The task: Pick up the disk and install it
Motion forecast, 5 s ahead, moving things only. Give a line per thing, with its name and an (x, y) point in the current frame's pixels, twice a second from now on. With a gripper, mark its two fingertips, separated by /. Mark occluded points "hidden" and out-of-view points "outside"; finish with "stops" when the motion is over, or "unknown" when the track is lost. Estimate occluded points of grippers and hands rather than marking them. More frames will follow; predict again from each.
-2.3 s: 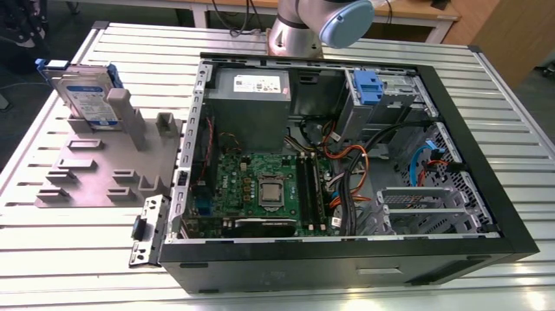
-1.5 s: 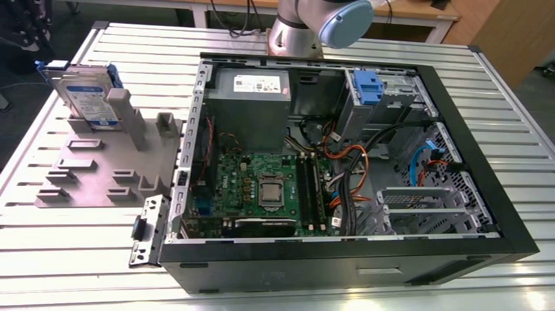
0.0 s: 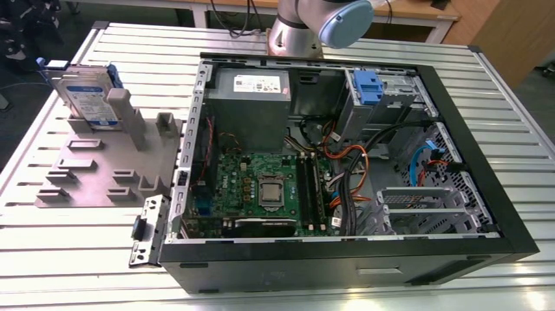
gripper: (59, 47)/(36, 71) (59, 47)/(36, 71) (60, 49)/(37, 73) (60, 50)/(38, 74) (61, 51)/(38, 74) (61, 51)/(39, 75) (61, 51)/(39, 75) (62, 52)/(39, 75) (64, 54)/(43, 77) (65, 57)/(46, 81) (65, 61)/(49, 85)

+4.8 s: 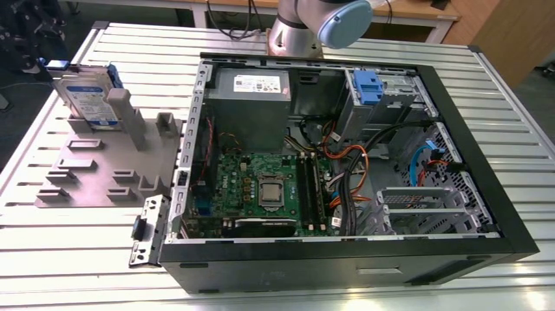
gripper: (65, 60)/(49, 83) (64, 64)/(48, 88) (66, 67)/(51, 90) (67, 67)/(54, 88) (68, 68)/(56, 89) stops

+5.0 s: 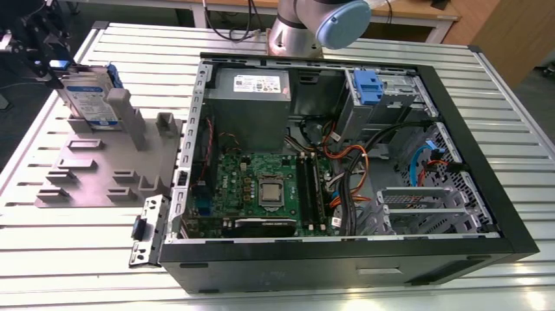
gripper: (72, 69)/(59, 90) (72, 70)/(60, 90) (72, 73)/(61, 90) (72, 74)/(62, 91) (73, 76)/(63, 93) (73, 77)/(63, 94) stops

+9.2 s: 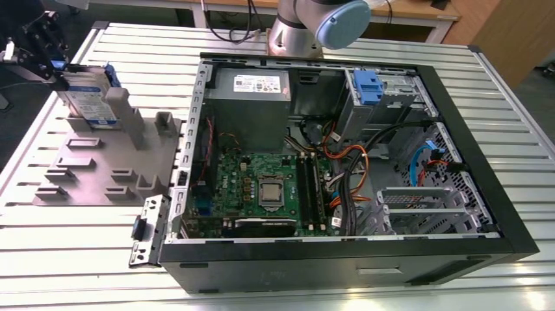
hard disk in blue caddy: (89, 96) (89, 96) (89, 95) (89, 95) (88, 94) (87, 91) (85, 89) (84, 86) stops
gripper: (70, 81)/(64, 91) (70, 81)/(64, 91) (70, 81)/(64, 91) (70, 81)/(63, 91) (68, 78)/(62, 89) (66, 75)/(60, 85) (65, 73)/(58, 83) (63, 70)/(56, 80) stops

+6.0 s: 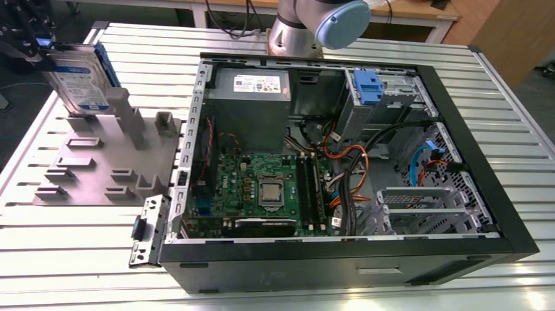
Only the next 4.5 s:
hard disk in blue caddy: (79, 79) (78, 77) (77, 75) (75, 71) (73, 68) (71, 65) (69, 62) (68, 60) (67, 58) (66, 56)
gripper: (58, 62)/(51, 72) (57, 60)/(49, 70) (55, 58)/(48, 68) (53, 54)/(45, 64) (50, 50)/(42, 60) (48, 46)/(40, 56) (45, 42)/(37, 52) (43, 39)/(35, 49) stops

